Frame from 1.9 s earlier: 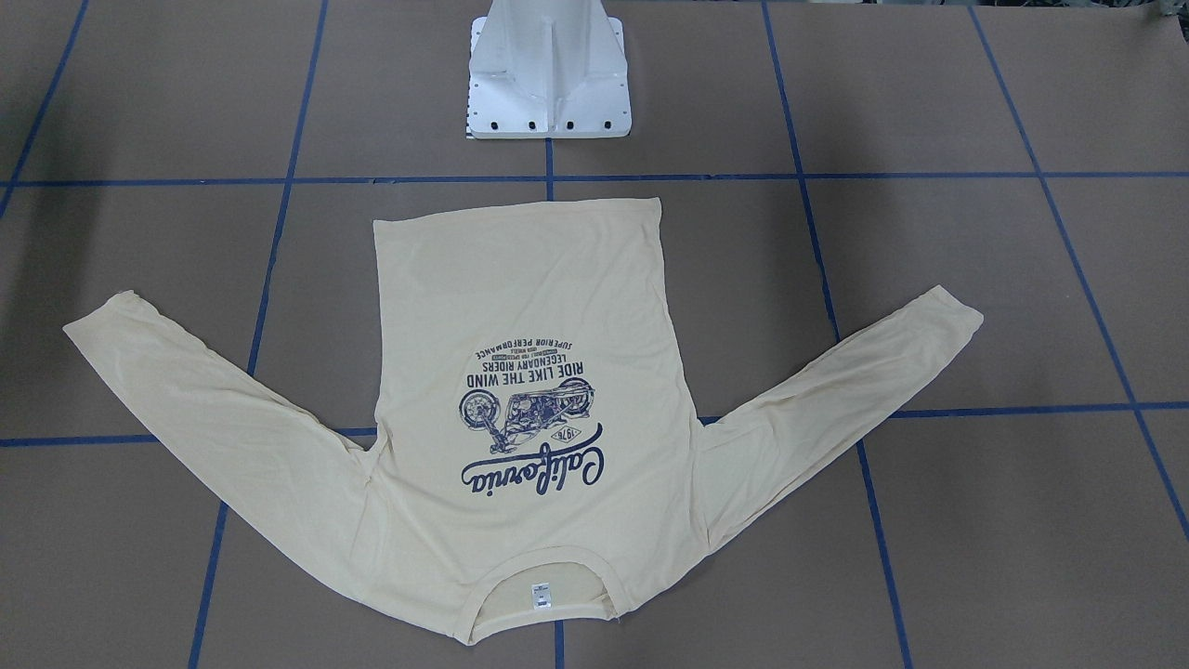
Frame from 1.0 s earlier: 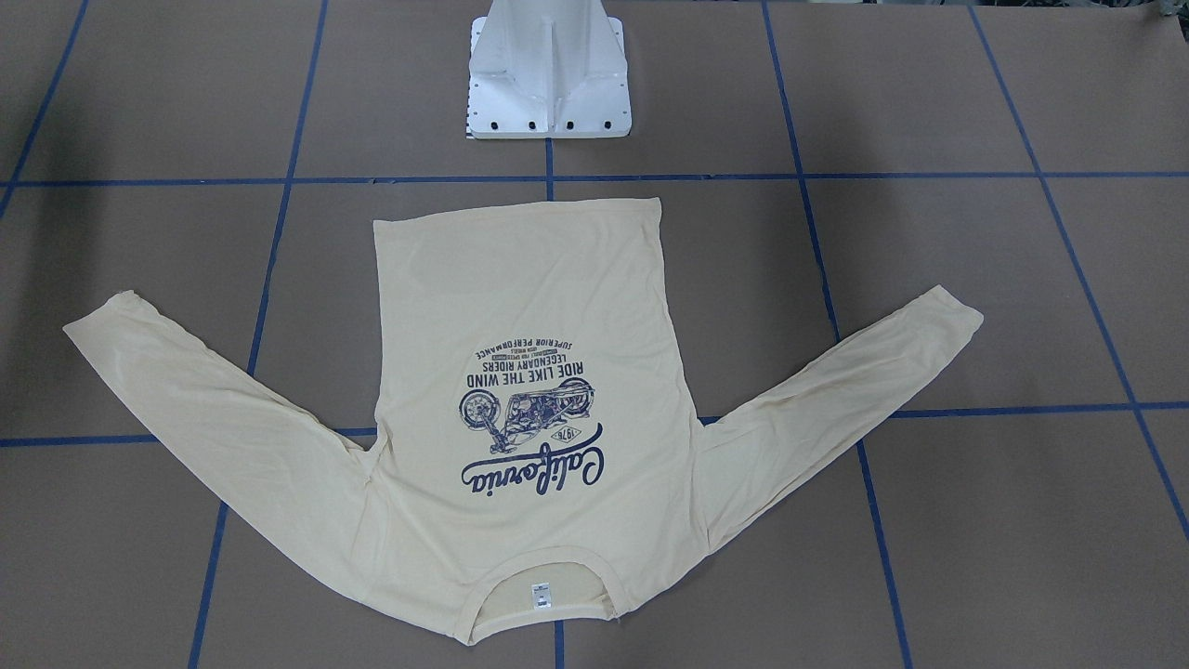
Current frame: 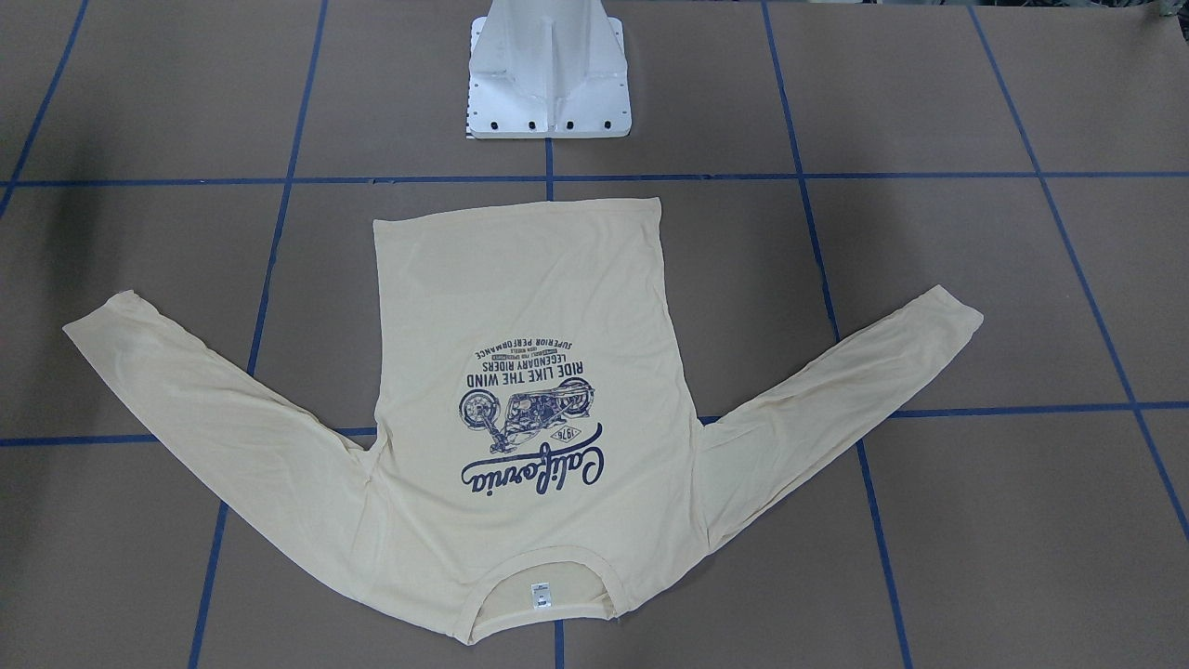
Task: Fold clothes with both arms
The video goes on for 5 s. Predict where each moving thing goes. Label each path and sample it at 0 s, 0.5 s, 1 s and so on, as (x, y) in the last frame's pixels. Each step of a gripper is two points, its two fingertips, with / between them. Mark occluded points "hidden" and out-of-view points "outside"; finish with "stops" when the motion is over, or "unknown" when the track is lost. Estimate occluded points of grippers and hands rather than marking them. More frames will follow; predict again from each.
robot's right gripper: outside (47, 305)/outside (100, 316)/(29, 344) (104, 318)/(37, 343) (106, 319)/(52, 341) (108, 322)/(58, 342) (105, 326)/(68, 340) (100, 328)/(98, 329) (109, 318)/(108, 318) (130, 328)/(129, 328) (162, 314)/(161, 315)

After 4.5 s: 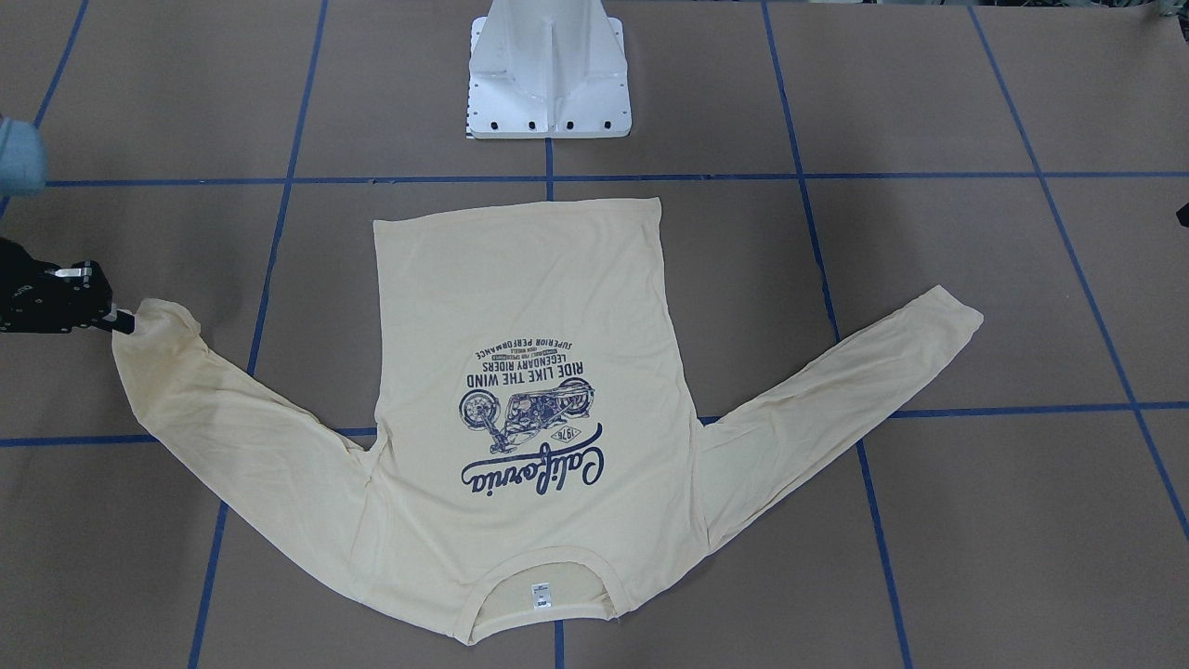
cream long-sleeve printed shirt: (522, 424) (527, 420) (532, 417) (549, 419) (570, 423) stops
robot's left gripper: outside/(1182, 224) outside/(1185, 223) outside/(1187, 224) outside/(1187, 226) outside outside/(1187, 232) outside outside outside outside (1173, 283)/(1101, 274)
robot's right gripper: (132, 327)/(131, 328) (166, 312)/(165, 312) (218, 267)/(217, 268) (398, 352)/(397, 353) (523, 440)/(522, 441) (592, 461)/(591, 462) (634, 423)/(633, 423) (650, 404)/(649, 405) (687, 392)/(639, 412) (687, 387)/(609, 413) (588, 378)/(508, 395)

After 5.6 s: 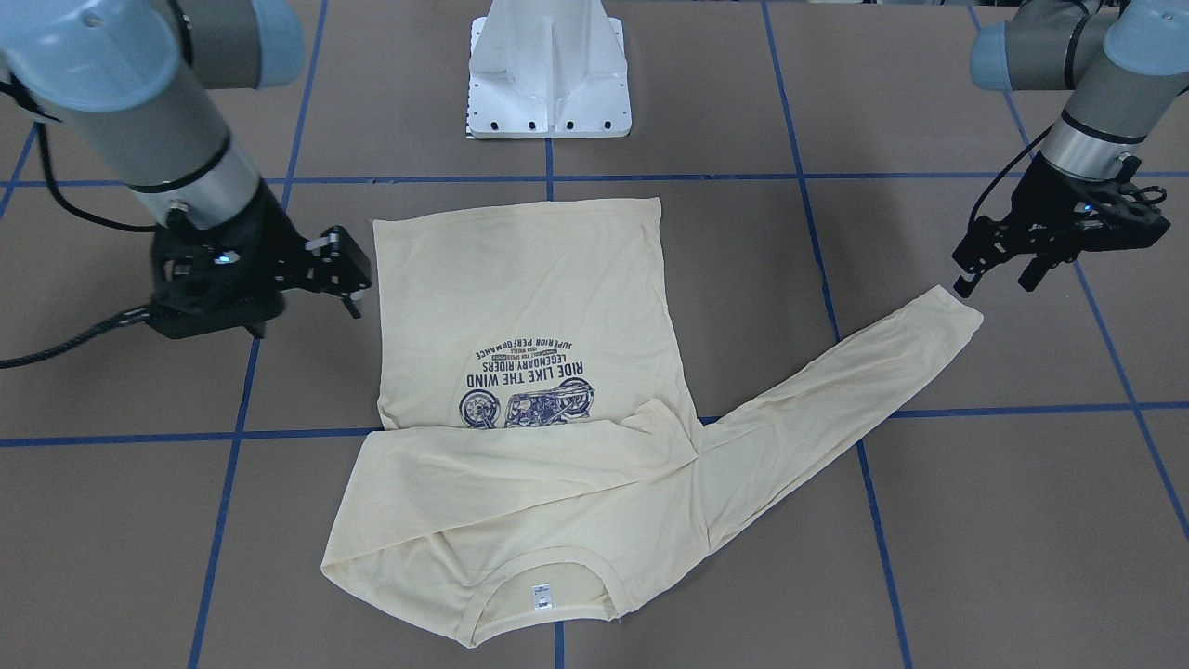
robot's left gripper: (1022, 290)/(961, 295) (1007, 308)/(953, 314) (1007, 314)/(957, 320) (994, 314)/(945, 319) (988, 315)/(946, 319) (986, 315)/(944, 319) (984, 316)/(945, 320) (974, 316)/(942, 319) (952, 317)/(951, 317) (916, 288)/(915, 287) (908, 267)/(907, 267)
robot's right gripper: (360, 314)/(272, 332) (277, 287)/(190, 306) (271, 283)/(184, 302) (274, 280)/(187, 300) (274, 279)/(187, 299) (275, 278)/(188, 299) (274, 279)/(188, 299) (273, 279)/(186, 299) (271, 280)/(185, 300) (256, 275)/(170, 293) (216, 272)/(129, 282)

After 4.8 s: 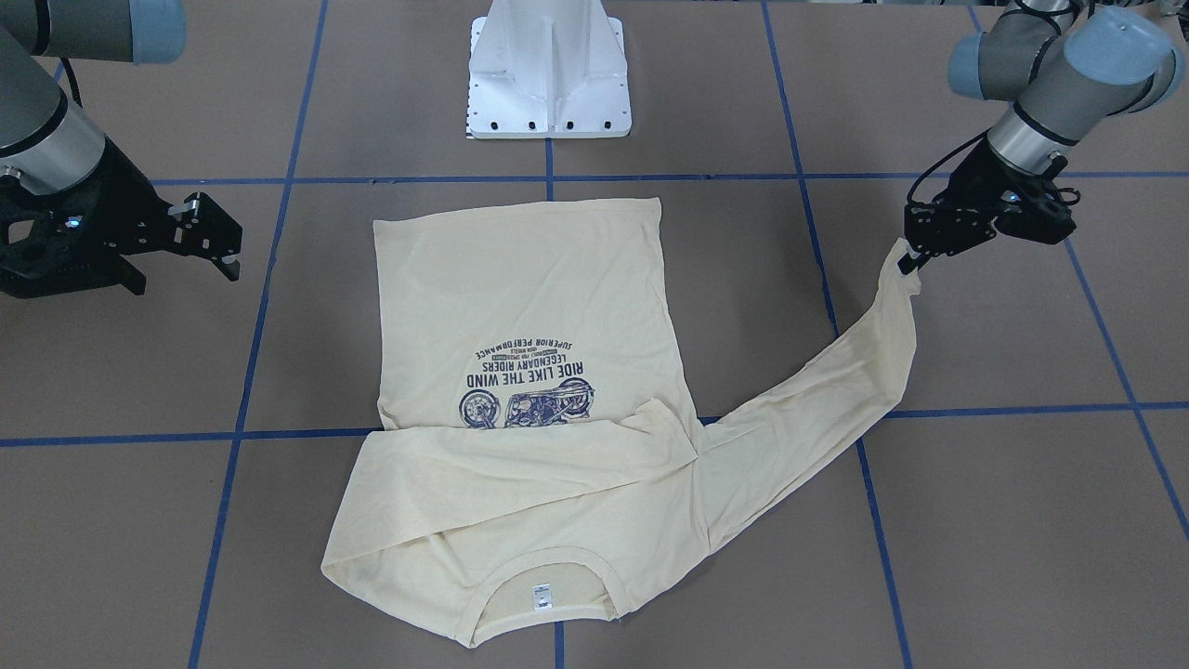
cream long-sleeve printed shirt: (570, 422) (567, 421) (563, 420) (553, 422) (538, 424) stops
robot's left gripper: (904, 271)/(903, 271) (911, 271)/(910, 271) (859, 276)/(858, 276) (779, 230)/(777, 230) (647, 267)/(645, 267) (560, 336)/(558, 336) (500, 366)/(499, 366) (453, 395)/(452, 395) (442, 398)/(426, 397) (455, 380)/(389, 371) (551, 325)/(483, 316)
robot's right gripper: (233, 275)/(146, 287) (184, 252)/(96, 263) (170, 243)/(81, 254) (171, 243)/(83, 254) (175, 243)/(87, 254) (176, 247)/(89, 258) (177, 252)/(90, 262) (180, 259)/(94, 269) (187, 262)/(100, 272) (194, 257)/(109, 268) (217, 258)/(136, 267)

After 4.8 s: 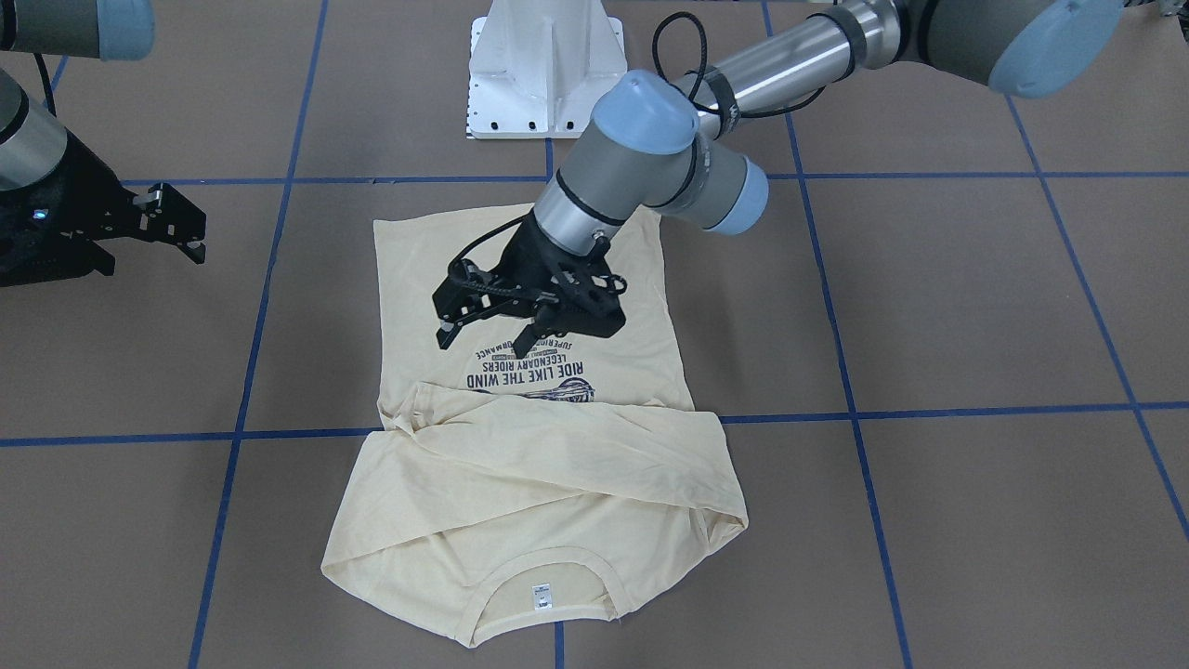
robot's left gripper: (513, 352)/(444, 342) (611, 287)/(545, 279) (652, 246)/(588, 235) (651, 238)/(587, 225) stops
robot's right gripper: (202, 257)/(118, 268) (272, 248)/(201, 257) (350, 227)/(287, 235) (387, 216)/(328, 223) (416, 220)/(358, 224) (418, 235)/(362, 237) (417, 234)/(365, 236) (406, 236)/(371, 237) (405, 234)/(375, 234) (389, 231)/(389, 231) (390, 227)/(390, 227)

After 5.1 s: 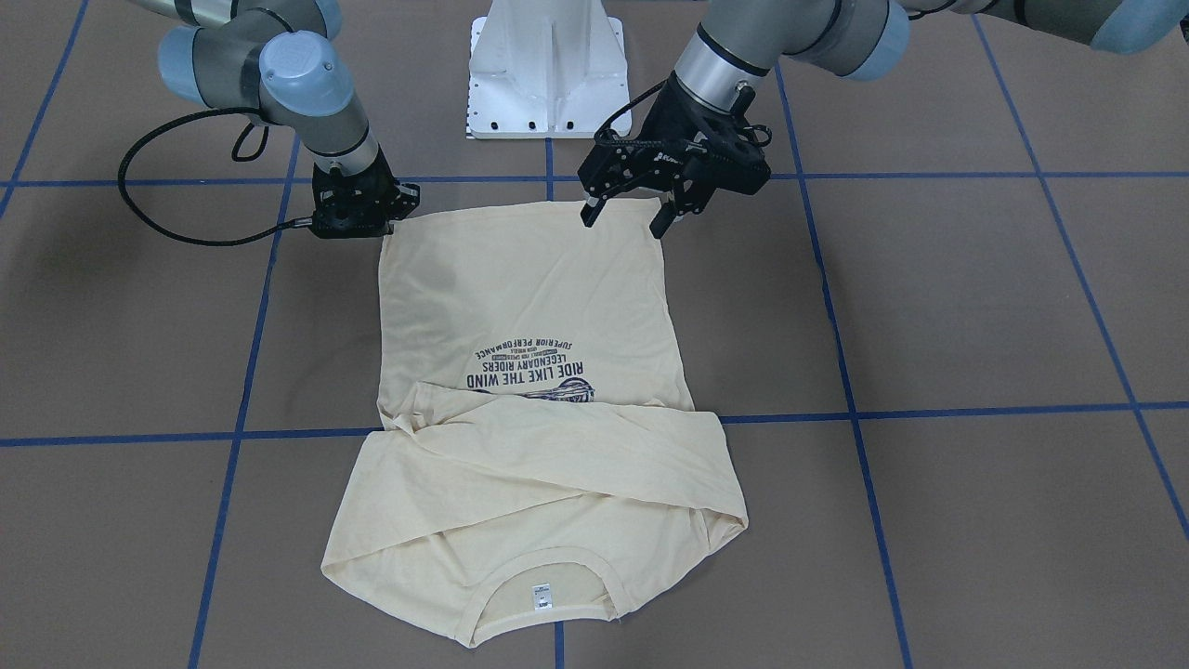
robot's left gripper: (651, 235)/(588, 223) (652, 225)/(594, 219) (667, 209)/(613, 211) (677, 201)/(625, 209) (678, 205)/(630, 213) (673, 206)/(633, 213) (665, 208)/(639, 213) (648, 206)/(647, 207) (648, 202)/(648, 202) (667, 199)/(641, 204) (671, 200)/(641, 206)

